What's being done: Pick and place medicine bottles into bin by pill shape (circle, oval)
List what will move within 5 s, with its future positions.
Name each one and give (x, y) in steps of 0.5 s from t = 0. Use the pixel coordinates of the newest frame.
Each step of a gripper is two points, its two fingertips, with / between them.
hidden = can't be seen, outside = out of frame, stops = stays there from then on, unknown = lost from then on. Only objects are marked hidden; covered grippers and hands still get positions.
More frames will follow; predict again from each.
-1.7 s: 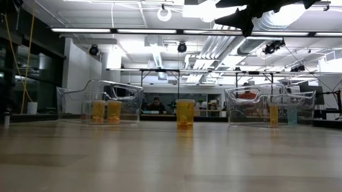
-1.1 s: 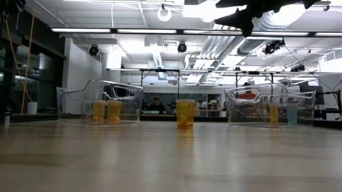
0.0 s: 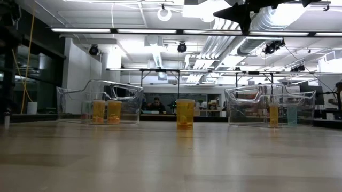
pale teal pill bottle: hidden (69, 20) (151, 35) (169, 30) (174, 26) (176, 23) (178, 22) (178, 22) (178, 22) (180, 22) (206, 29)
robot's left gripper: outside (80, 34)/(74, 31) (158, 46)/(157, 44) (175, 40)/(176, 37) (181, 34)/(182, 30) (183, 31)/(183, 28) (184, 30)/(185, 26) (185, 29)/(185, 26) (185, 29)/(185, 25) (181, 33)/(182, 23) (158, 21)/(158, 10)
robot's right gripper: outside/(213, 13) (205, 10)/(205, 24) (179, 2)/(180, 15) (172, 8)/(175, 19) (172, 7)/(173, 18) (171, 6)/(173, 16) (171, 5)/(172, 13) (171, 6)/(172, 12) (171, 7)/(172, 12) (172, 9)/(172, 14) (200, 16)/(201, 19)

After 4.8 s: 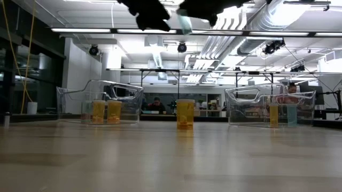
pale teal pill bottle: (184, 22) (238, 40) (254, 76) (256, 94) (256, 106) (255, 118) stops
robot's left gripper: (170, 30)/(169, 19) (145, 12)/outside (134, 16)/outside (134, 17)/(136, 1) (134, 17)/(136, 1) (134, 17)/(136, 1) (127, 3)/outside outside stops
robot's right gripper: (180, 9)/(180, 13) (233, 30)/(233, 32) (246, 66)/(249, 68) (254, 95)/(258, 97) (255, 102)/(259, 103) (251, 100)/(260, 103) (233, 37)/(237, 44) (233, 0)/(232, 11) (231, 1)/(231, 13) (206, 25)/(207, 35) (198, 24)/(200, 33)

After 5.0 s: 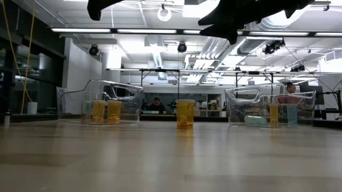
large amber pill bottle: (185, 114) (185, 114) (185, 114) (183, 116) (182, 118) (188, 119) (188, 119) (188, 119) (200, 119) stops
robot's left gripper: outside (148, 21)/(151, 4) (177, 75)/(183, 71) (187, 102)/(193, 103) (184, 104)/(190, 106) (192, 87)/(191, 91) (196, 102)/(183, 110) (195, 107)/(178, 117) (200, 112)/(185, 123) (203, 87)/(200, 94) (198, 86)/(199, 88)
robot's right gripper: (198, 24)/(200, 33) (202, 11)/(203, 21) (209, 1)/(211, 11) (209, 1)/(211, 12) (209, 2)/(211, 12) (209, 2)/(211, 12) (209, 2)/(211, 13) (209, 2)/(211, 13) (209, 2)/(211, 13) (209, 2)/(211, 13) outside/(211, 5)

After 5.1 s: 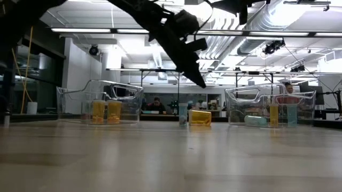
large amber pill bottle: (200, 118) (199, 118) (197, 118) (193, 111) (176, 74) (155, 27) (141, 1) (141, 1) (121, 37) (96, 81) (91, 96)
blue bottle with colored pills: (183, 114) (175, 117) (168, 119) (162, 121) stops
robot's left gripper: (202, 86)/(204, 88) (200, 108)/(203, 111) (196, 115)/(198, 118) (196, 115)/(197, 117) (176, 73)/(177, 74) (155, 16)/(156, 9) (144, 1)/outside outside (123, 31)/(122, 27) (100, 85)/(100, 84) (93, 98)/(92, 97)

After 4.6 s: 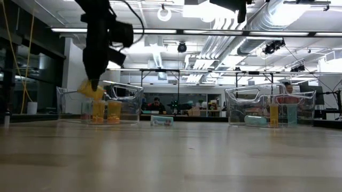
large amber pill bottle: (91, 90) (91, 97) (90, 104) (90, 109) (90, 114) stops
robot's left gripper: (93, 91)/(93, 90) (95, 100)/(95, 99) (91, 106)/(91, 106) (93, 106)/(91, 106) (103, 90)/(104, 87) (145, 17)/(147, 5) outside outside outside outside outside

